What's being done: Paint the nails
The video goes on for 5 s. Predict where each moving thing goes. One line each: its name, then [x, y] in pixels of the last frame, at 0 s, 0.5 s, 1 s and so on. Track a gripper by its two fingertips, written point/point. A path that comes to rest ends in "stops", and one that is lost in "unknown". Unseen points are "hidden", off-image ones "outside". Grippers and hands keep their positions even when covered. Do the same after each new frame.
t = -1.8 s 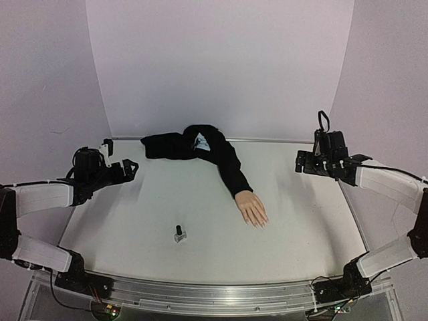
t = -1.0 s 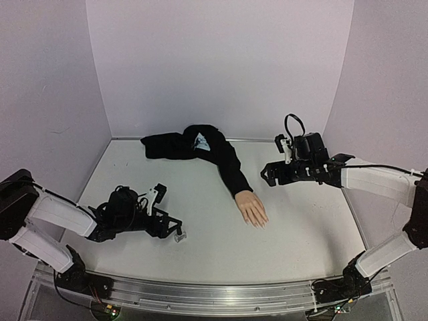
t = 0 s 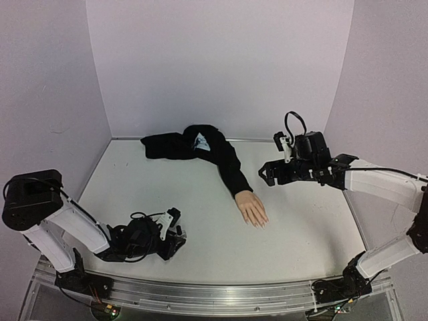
clear nail polish bottle: [180, 237] [184, 233] [200, 220] [211, 216] [212, 216] [211, 215] [210, 213] [213, 201] [217, 187] stops
black brush cap: [179, 229] [182, 226] [197, 212] [207, 206] [208, 206] [207, 205] [206, 203] [211, 191] [218, 177] stops
left gripper: [186, 240]/[179, 235] [189, 234]/[182, 231] [204, 222]/[199, 218] [215, 218]/[210, 213] [215, 218]/[210, 213] [214, 217]/[210, 212] [214, 215]/[209, 211] [210, 207]/[204, 200] [212, 192]/[204, 185] [219, 187]/[213, 180] [222, 188]/[217, 182]
right gripper: [259, 174]/[260, 171] [251, 179]/[253, 176] [229, 192]/[229, 189] [210, 201]/[209, 198] [207, 202]/[206, 198] [205, 203]/[204, 199] [204, 203]/[202, 199] [209, 190]/[208, 186] [216, 176]/[215, 172] stops

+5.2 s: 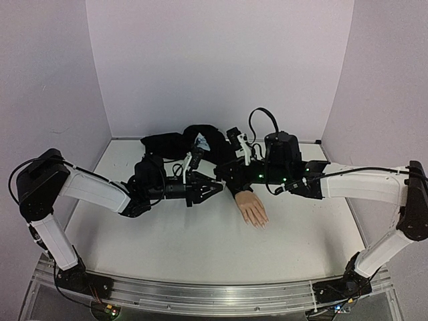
clear nail polish bottle: [218, 185] [215, 181] [211, 182] [210, 178] [210, 181] [204, 176] [201, 172] [202, 174] [201, 174] [197, 171] [200, 173]
black brush cap: [219, 176] [216, 171] [215, 174] [214, 169] [212, 172] [206, 166] [203, 163] [204, 165] [202, 165] [197, 160] [202, 163]
left gripper: [223, 187]/[218, 182] [221, 182]/[214, 178] [218, 183]/[210, 180] [216, 179]/[209, 176] [215, 183]/[209, 179] [210, 178]/[202, 174] [207, 174]/[200, 170] [207, 176]/[200, 172] [206, 176]/[200, 172] [201, 172]/[197, 168] [206, 175]/[199, 170]
right gripper: [216, 175]/[215, 171] [220, 172]/[219, 167] [218, 166]/[217, 161] [212, 170]/[211, 166] [210, 176]/[209, 172] [211, 177]/[210, 173] [204, 165]/[202, 160] [202, 167]/[200, 162] [203, 169]/[202, 165] [212, 171]/[212, 167] [202, 165]/[201, 160]

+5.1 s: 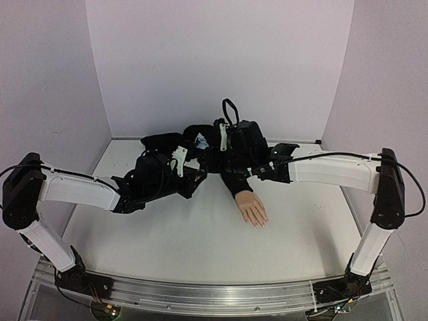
clear nail polish bottle: [201, 173] [200, 181] [200, 182] [203, 179] [203, 180] [202, 183] [201, 180] [197, 169] [198, 171] [199, 172] [197, 180]
black brush cap: [203, 164] [200, 169] [201, 170] [204, 168] [204, 170] [202, 173] [201, 169] [197, 159] [201, 161] [201, 162] [199, 169]
left gripper: [207, 175]/[199, 171] [205, 183]/[199, 179] [204, 184]/[200, 180] [208, 181]/[203, 176] [208, 182]/[202, 177] [207, 185]/[201, 181] [204, 182]/[200, 178] [202, 171]/[196, 167] [204, 172]/[197, 168] [204, 174]/[198, 170] [202, 182]/[197, 177]
right gripper: [201, 164]/[199, 159] [197, 173]/[196, 169] [207, 177]/[206, 174] [213, 171]/[212, 167] [205, 170]/[204, 167] [196, 176]/[195, 173] [203, 169]/[202, 164] [211, 154]/[211, 149] [201, 161]/[200, 156] [199, 163]/[197, 159] [195, 170]/[194, 165]

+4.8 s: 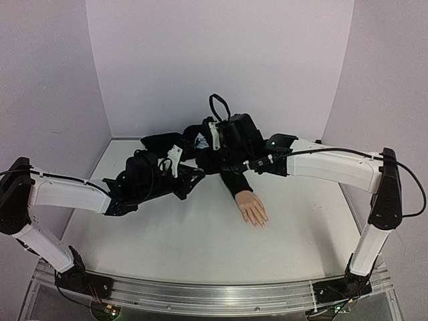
clear nail polish bottle: [199, 173] [195, 191] [194, 172] [191, 165] [191, 166] [190, 173] [190, 175] [191, 168] [194, 174] [193, 176] [192, 172]
black brush cap: [201, 163] [195, 179] [194, 161] [191, 154] [191, 155] [191, 161] [191, 163] [191, 157] [193, 163] [194, 164] [192, 160]
left gripper: [205, 175]/[198, 171] [197, 193]/[195, 187] [199, 174]/[193, 170] [196, 166]/[190, 162] [195, 167]/[189, 163] [195, 175]/[189, 170] [195, 177]/[189, 171] [196, 170]/[190, 165] [198, 177]/[193, 172] [197, 179]/[192, 173] [197, 174]/[191, 169]
right gripper: [198, 164]/[197, 159] [191, 179]/[190, 175] [201, 169]/[201, 164] [190, 155]/[189, 151] [188, 157]/[187, 152] [190, 175]/[191, 161] [190, 179]/[192, 163] [189, 158]/[189, 152] [189, 163]/[188, 159] [194, 176]/[193, 163] [193, 163]/[193, 156]

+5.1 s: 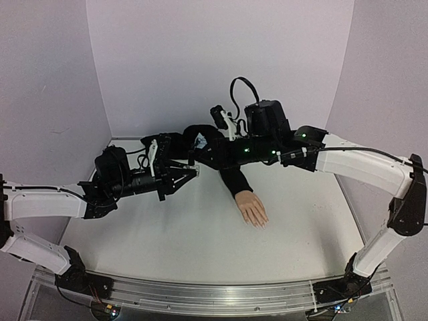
clear nail polish bottle: [193, 171] [191, 167] [192, 170] [193, 173] [194, 177] [195, 180] [195, 182] [199, 188] [201, 187] [202, 187] [200, 184]
black brush cap: [191, 159] [190, 156] [191, 159] [192, 162] [193, 166] [194, 168] [196, 170] [200, 177] [202, 176] [203, 176] [201, 173]
left gripper: [197, 173]/[191, 167] [195, 169]/[190, 164] [196, 172]/[191, 167] [197, 175]/[192, 170] [198, 179]/[193, 174] [199, 182]/[193, 176] [199, 184]/[194, 178] [202, 191]/[198, 184] [203, 190]/[199, 183] [205, 190]/[201, 183] [203, 187]/[198, 180]
right gripper: [193, 157]/[192, 153] [189, 155]/[188, 151] [190, 157]/[189, 153] [189, 162]/[188, 158] [189, 168]/[188, 164] [190, 171]/[189, 167] [192, 174]/[191, 170] [197, 180]/[195, 175] [199, 179]/[197, 174] [200, 179]/[198, 174] [198, 176]/[197, 170]

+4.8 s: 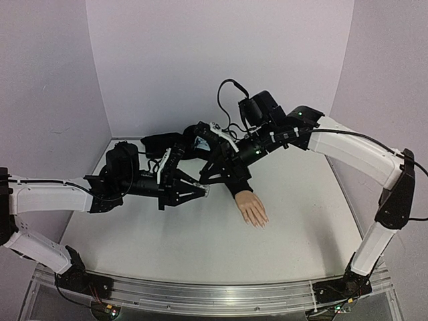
clear nail polish bottle: [203, 189] [196, 176] [190, 166] [191, 169] [194, 178] [195, 185] [195, 183] stops
black brush cap: [204, 178] [196, 165] [190, 155] [191, 158] [196, 166] [198, 172] [197, 171] [197, 171] [197, 171] [201, 166] [210, 162]
left gripper: [205, 193]/[201, 185] [200, 178]/[194, 173] [195, 168]/[189, 163] [196, 171]/[189, 166] [198, 181]/[192, 175] [199, 188]/[194, 181] [198, 186]/[193, 179] stops
right gripper: [201, 181]/[200, 176] [194, 167]/[193, 162] [188, 156]/[188, 152] [190, 159]/[189, 154] [198, 163]/[197, 159] [203, 162]/[202, 158] [195, 167]/[194, 164] [193, 171]/[191, 167] [194, 171]/[192, 168] [199, 165]/[197, 161] [209, 160]/[207, 156]

